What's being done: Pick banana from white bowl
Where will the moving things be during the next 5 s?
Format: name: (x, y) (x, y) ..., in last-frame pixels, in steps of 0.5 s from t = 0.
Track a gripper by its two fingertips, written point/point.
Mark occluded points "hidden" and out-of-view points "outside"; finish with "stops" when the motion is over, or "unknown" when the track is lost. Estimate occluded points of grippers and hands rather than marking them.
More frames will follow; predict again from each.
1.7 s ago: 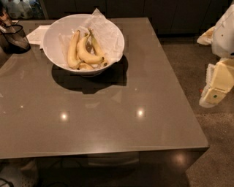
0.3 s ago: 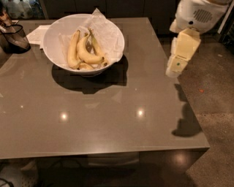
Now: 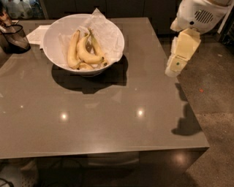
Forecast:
robot gripper: (170, 75)/(171, 28) (149, 66)/(154, 23) (129, 58)/(134, 20) (115, 53)/(119, 18) (106, 49)/(111, 18) (98, 44)/(100, 19) (95, 40)/(97, 22) (90, 41)/(96, 26) (80, 48)/(91, 33) (75, 48)/(87, 35) (72, 48)/(84, 37)

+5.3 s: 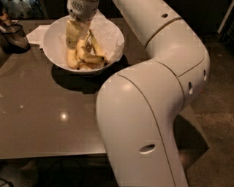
robot gripper: (71, 49)/(83, 38) (73, 51)/(86, 43) (75, 52)/(88, 45) (77, 52)/(89, 46) (79, 52)/(91, 46) (80, 52)/(91, 47) (79, 54)/(92, 48) (78, 56)/(90, 50) (77, 59)/(90, 53) stops

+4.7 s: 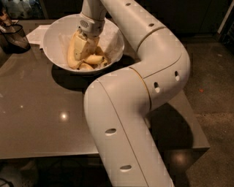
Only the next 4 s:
curved yellow banana: (87, 54) (86, 53) (86, 53) (85, 51) (84, 46) (81, 43) (76, 43) (73, 44) (74, 47)
robot gripper: (78, 60)/(91, 54) (78, 59)/(89, 53) (78, 59)/(87, 53) (77, 57)/(84, 51) (74, 53)/(82, 46) (71, 51)/(79, 43) (67, 52)/(75, 44) (64, 55)/(73, 46) (65, 58)/(73, 49)

